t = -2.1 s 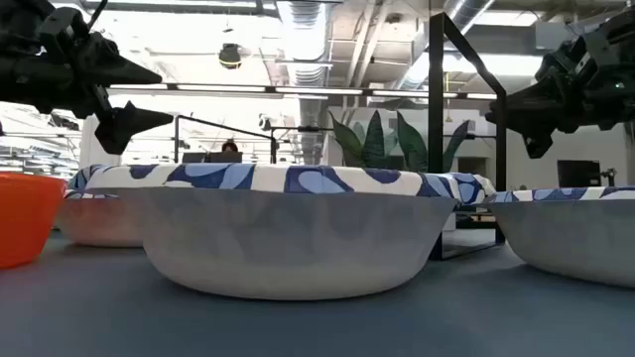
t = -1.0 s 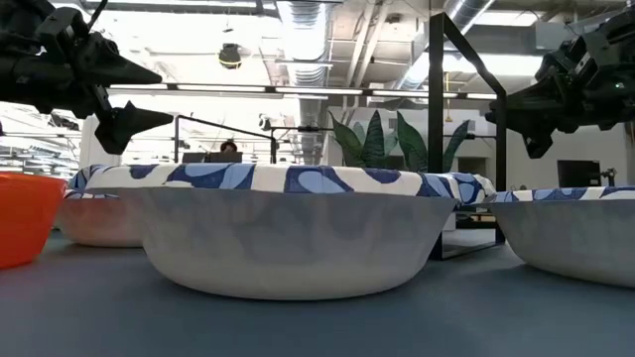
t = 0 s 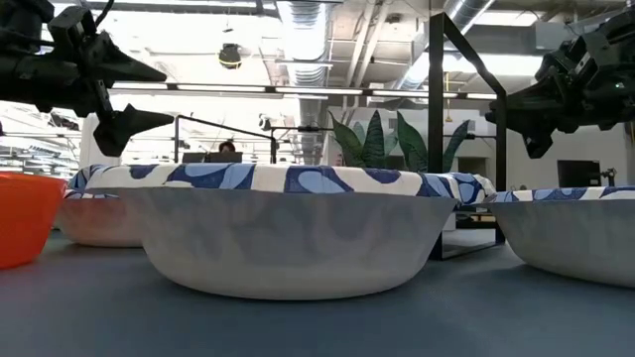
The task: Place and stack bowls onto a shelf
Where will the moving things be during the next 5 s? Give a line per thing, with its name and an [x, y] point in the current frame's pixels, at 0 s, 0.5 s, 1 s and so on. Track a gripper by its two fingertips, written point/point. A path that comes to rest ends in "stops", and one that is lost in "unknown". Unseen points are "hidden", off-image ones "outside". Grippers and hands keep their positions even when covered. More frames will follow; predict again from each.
robot's left gripper: [172, 119]/[164, 80] [173, 124]/[174, 85] [172, 126]/[176, 89] [175, 64]/[166, 18] [177, 36]/outside [152, 65]/[166, 56] [143, 104]/[151, 94] [143, 154]/[146, 152] [133, 188]/[129, 188] [126, 205]/[122, 207] [115, 208]/[112, 211]

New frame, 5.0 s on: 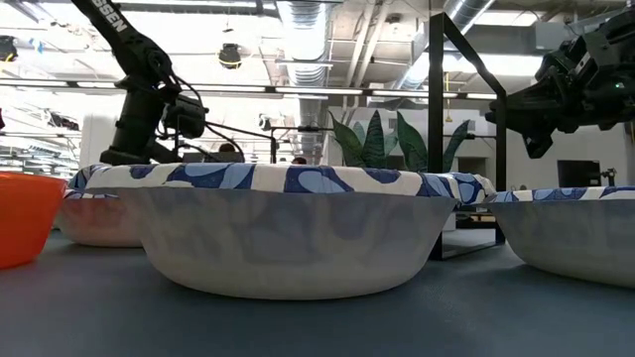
blue-patterned paper bowl: hidden hidden hidden [169, 152] [230, 68] [272, 14] [270, 7] [242, 8] [232, 73] [241, 176] [247, 178]
robot's left gripper: [115, 208]/[112, 211] [98, 204]/[98, 204] [125, 174]/[125, 174] [159, 125]/[159, 125] [205, 57]/[205, 57] [246, 26]/[247, 26] [238, 17]/[238, 17] outside [262, 81]/[262, 81] [272, 154]/[272, 154] [281, 158]/[281, 158]

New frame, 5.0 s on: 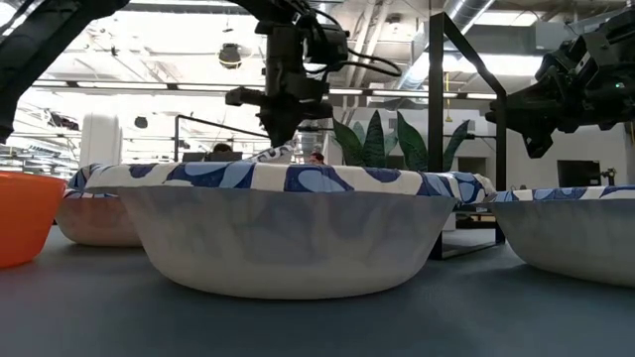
blue-patterned paper bowl: [134, 217] [134, 217] [134, 217] [134, 217] [134, 217] [134, 217] [134, 217] [133, 216] [129, 205] [126, 169] [182, 97]
blue-patterned paper bowl: [285, 229] [285, 229] [285, 229] [285, 229] [285, 229] [285, 229] [285, 229] [285, 229] [288, 229] [307, 229] [311, 229]
orange plastic bowl: [18, 218] [18, 218] [18, 218] [18, 218] [18, 218] [18, 218] [18, 218] [18, 218] [16, 216] [5, 206] [3, 204]
robot's left gripper: [281, 158]/[281, 158] [294, 157]/[288, 158] [326, 124]/[318, 125] [261, 32]/[265, 20] [154, 59]/[164, 50] [111, 162]/[124, 159] [104, 203]/[117, 202] [100, 213]/[106, 212] [94, 205]/[94, 205] [125, 143]/[125, 143] [156, 80]/[156, 80]

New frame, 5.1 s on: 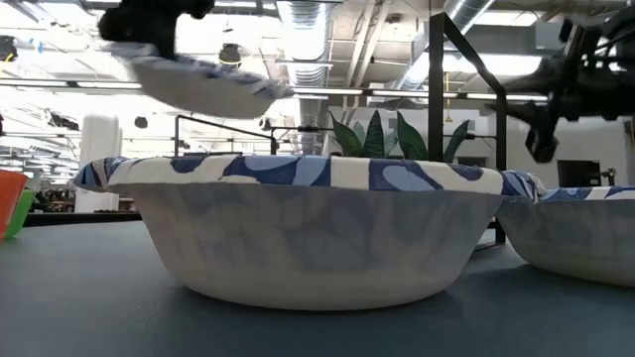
blue-patterned paper bowl: [196, 80] [247, 94] [261, 91] [270, 97] [272, 127] [263, 142] [256, 153] [256, 164] [256, 167] [258, 170] hidden
robot's left gripper: [175, 67]/[175, 67] [213, 80]/[213, 80] [228, 78]/[228, 78] [228, 88]/[228, 88] [233, 123]/[233, 123] [226, 138]/[226, 138] [216, 142]/[216, 142] [214, 163]/[214, 163] [220, 161]/[221, 160] [213, 163]/[229, 154] [193, 156]/[217, 145]
robot's right gripper: [491, 89]/[487, 104] outside outside outside outside stops

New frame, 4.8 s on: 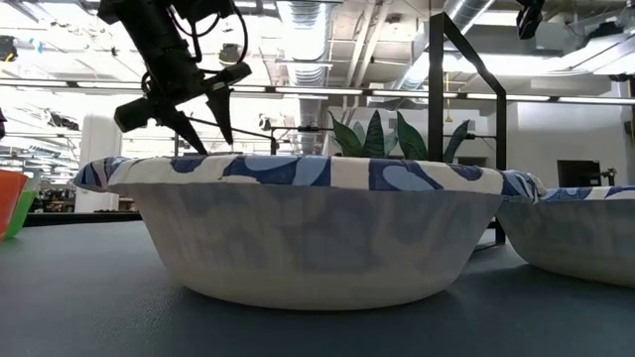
blue-patterned paper bowl: [311, 229] [311, 229] [311, 229] [311, 229] [275, 119] [365, 235] [354, 228] [352, 222] [360, 215] [377, 218] [300, 168]
robot's left gripper: [210, 155]/[231, 144] [205, 130]/[229, 112] [217, 115]/[238, 84] [239, 157]/[262, 118] [244, 216]/[271, 183] [232, 194]/[260, 159] [232, 201]/[256, 169] [232, 202]/[254, 172] [249, 222]/[276, 183] [262, 202]/[263, 201] [219, 129]/[219, 129]
robot's right gripper: outside outside outside outside/[484, 11] [490, 0]/[485, 14] stops

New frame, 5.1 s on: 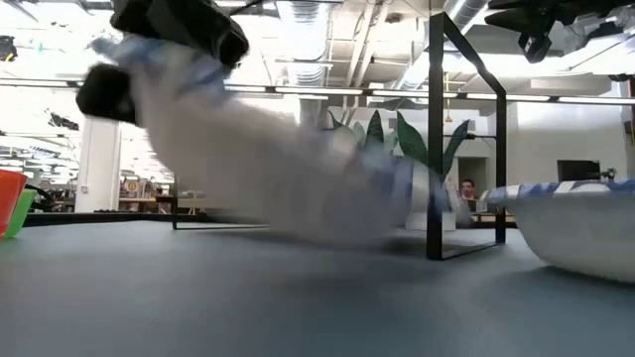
blue-patterned paper bowl: [280, 156] [290, 121] [285, 119] [280, 105] [263, 128] [256, 148] [262, 159] [267, 166] [263, 169] stops
robot's left gripper: [219, 102]/[219, 102] [235, 50]/[235, 50] [238, 93]/[238, 93] [239, 92]/[239, 92] [222, 113]/[222, 113] [214, 132]/[214, 132] [224, 148]/[224, 148] [228, 150]/[228, 150] [227, 156]/[237, 139] [225, 141]/[239, 115] [216, 132]/[235, 106]

